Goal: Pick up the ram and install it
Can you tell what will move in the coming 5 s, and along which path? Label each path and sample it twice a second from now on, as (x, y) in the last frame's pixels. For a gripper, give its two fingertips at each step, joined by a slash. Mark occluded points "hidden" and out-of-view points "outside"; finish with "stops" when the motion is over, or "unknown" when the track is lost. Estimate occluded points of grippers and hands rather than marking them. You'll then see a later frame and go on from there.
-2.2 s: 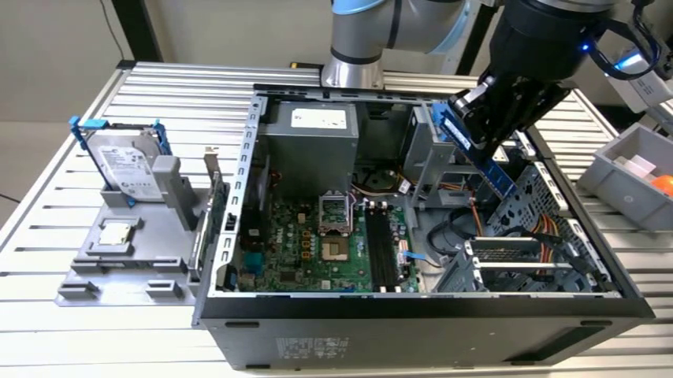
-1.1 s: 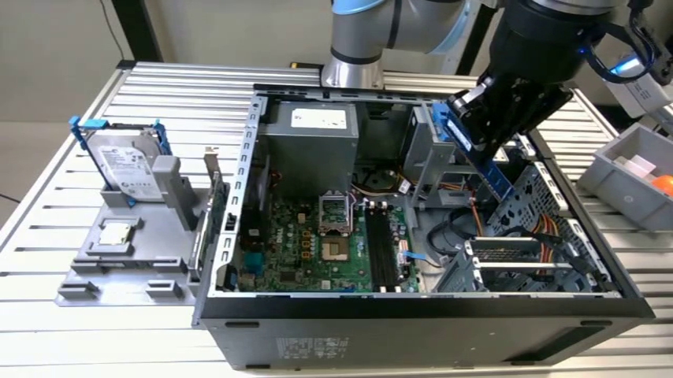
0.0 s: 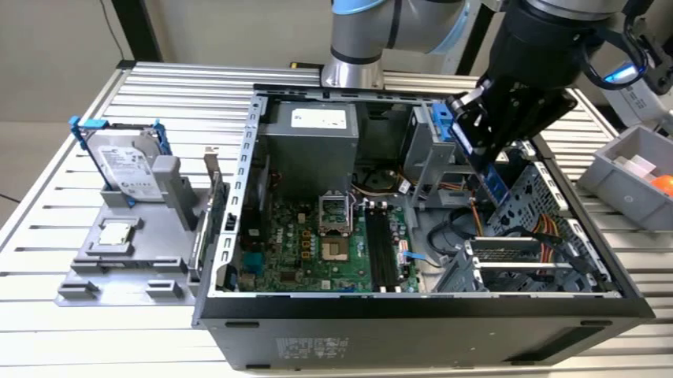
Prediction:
RAM stick: (476, 158) (474, 159) (472, 160) (469, 161) (467, 162) (464, 164) (463, 165) (461, 166) (457, 168) (453, 170) (450, 172)
gripper: (479, 165)/(479, 165) (478, 167)/(478, 167) (476, 169)/(476, 169) (472, 171)/(472, 171) (469, 172)/(469, 172) (468, 173)/(468, 173) (464, 174)/(464, 174) (461, 176)/(461, 176) (457, 179)/(457, 179) (453, 181)/(453, 181) (450, 183)/(450, 183)

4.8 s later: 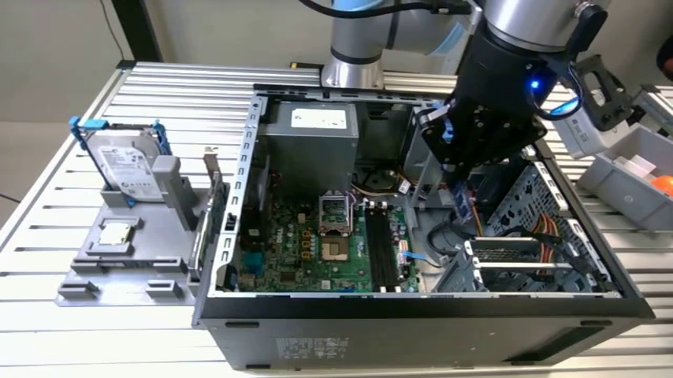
RAM stick: (451, 171) (448, 172) (446, 173) (445, 174) (445, 174) (445, 174) (443, 174) (441, 175) (436, 178) (431, 181) (427, 183)
gripper: (451, 182)/(451, 182) (448, 184)/(448, 184) (446, 185)/(446, 185) (445, 185)/(445, 185) (445, 185)/(445, 185) (445, 185)/(445, 185) (445, 185)/(445, 185) (441, 186)/(441, 186) (436, 188)/(436, 188) (431, 189)/(431, 189) (427, 191)/(427, 191)

